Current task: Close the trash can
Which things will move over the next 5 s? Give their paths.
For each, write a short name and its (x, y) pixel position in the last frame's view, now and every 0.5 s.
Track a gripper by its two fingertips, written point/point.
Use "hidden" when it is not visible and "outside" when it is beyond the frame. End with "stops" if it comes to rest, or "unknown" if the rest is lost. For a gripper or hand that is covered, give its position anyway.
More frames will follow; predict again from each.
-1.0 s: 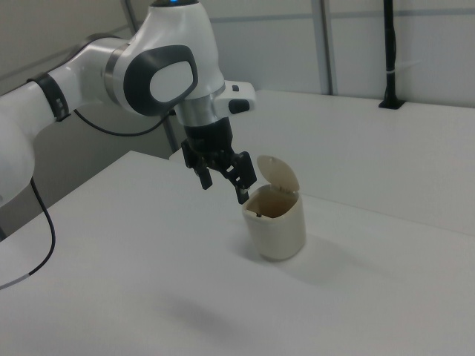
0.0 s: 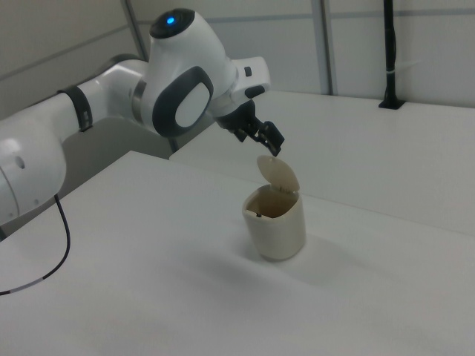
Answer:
cream trash can lid: (278, 174) (278, 174) (277, 176) (275, 178) (273, 186) (271, 198) stops
gripper: (277, 152)/(246, 140) (288, 155)/(263, 146) (292, 156)/(278, 151) (287, 158)/(286, 158) (278, 183)/(278, 183) (271, 202)/(271, 202) (270, 210)/(270, 210) (270, 211)/(270, 211) (269, 205)/(266, 205) (256, 194)/(236, 188) (228, 203)/(193, 190)

